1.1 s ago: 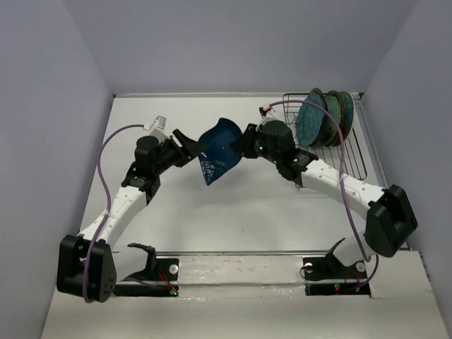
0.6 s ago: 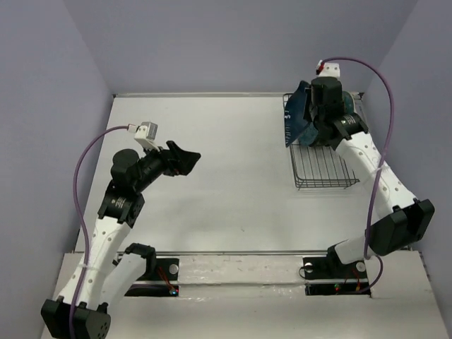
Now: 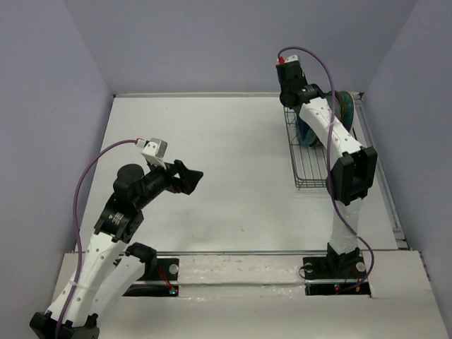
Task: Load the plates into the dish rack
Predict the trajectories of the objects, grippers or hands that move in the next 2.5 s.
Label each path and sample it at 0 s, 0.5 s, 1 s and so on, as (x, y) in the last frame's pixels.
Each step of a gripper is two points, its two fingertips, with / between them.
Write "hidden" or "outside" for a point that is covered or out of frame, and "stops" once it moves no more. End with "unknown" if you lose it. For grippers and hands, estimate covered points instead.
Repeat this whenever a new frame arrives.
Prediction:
robot's left gripper: (181, 166)/(201, 172) (181, 168)/(201, 173) (180, 167)/(200, 172) (176, 166)/(198, 170) (168, 163)/(190, 166) (147, 136)/(170, 143)
robot's right gripper: (307, 97)/(311, 96) (313, 100)/(317, 99) (304, 110)/(308, 109) (295, 113)/(314, 110) (292, 94)/(316, 95) (324, 148)/(345, 135)

